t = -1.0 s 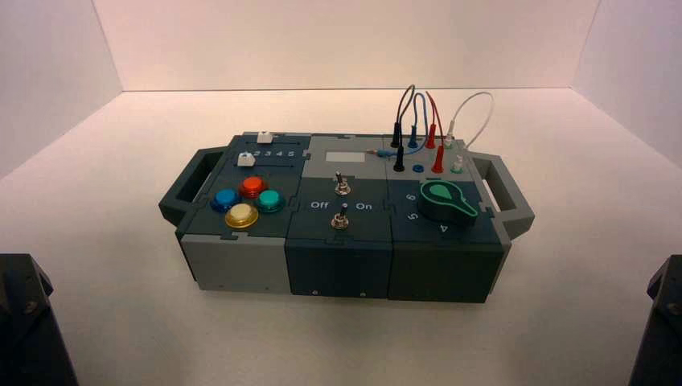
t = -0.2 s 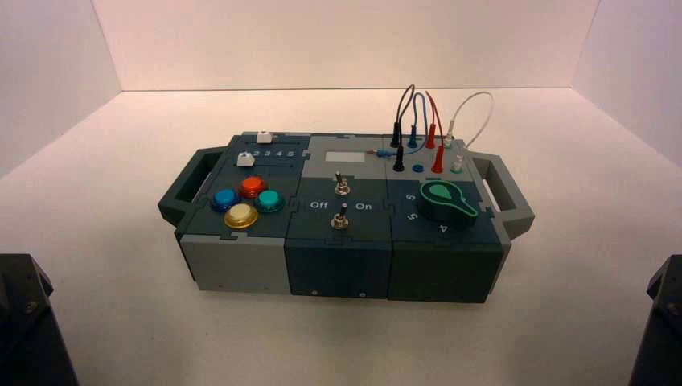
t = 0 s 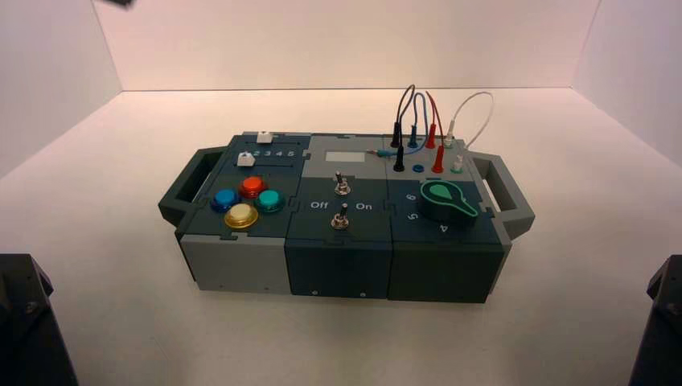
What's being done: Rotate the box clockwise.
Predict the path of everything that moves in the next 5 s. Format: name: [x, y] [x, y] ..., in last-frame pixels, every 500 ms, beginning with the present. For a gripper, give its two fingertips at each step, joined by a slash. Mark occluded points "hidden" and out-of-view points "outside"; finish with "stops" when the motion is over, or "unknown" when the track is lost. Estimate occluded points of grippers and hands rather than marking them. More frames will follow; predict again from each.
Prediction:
grey control box with buttons and wires: [345, 213] [345, 213] [345, 213] [345, 213] [345, 213] [345, 213] [345, 213] [352, 216] [363, 218] [375, 220] [375, 226]
robot's left gripper: [94, 5]/[94, 5] [159, 99]/[159, 99] [199, 210]/[199, 210] [200, 282]/[201, 282] [223, 310]/[224, 310] [240, 293]/[240, 293] [236, 287]/[236, 287] [233, 240]/[234, 240] [241, 208]/[242, 208] [238, 197]/[239, 197] [245, 189]/[246, 189]
robot's right gripper: outside outside [450, 37]/[451, 37] [433, 76]/[434, 76] [418, 96]/[419, 96] [420, 118]/[421, 118] [419, 145]/[419, 145] [434, 158]/[435, 158] [448, 169]/[448, 169] [457, 174]/[458, 174] [462, 187]/[463, 187]

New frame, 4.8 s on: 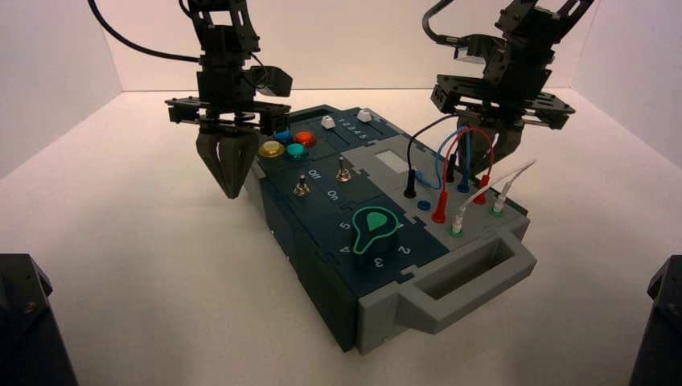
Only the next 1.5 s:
grey control box with buttons and wires: [378, 223] [371, 231] [357, 235] [355, 235]
robot's left gripper: [243, 194]/[243, 194] [255, 173]/[255, 173] [266, 155]/[267, 155] [248, 103]/[249, 103]
robot's right gripper: [463, 180]/[463, 180] [454, 198]/[454, 198] [455, 210]/[455, 210] [451, 169]/[452, 170]

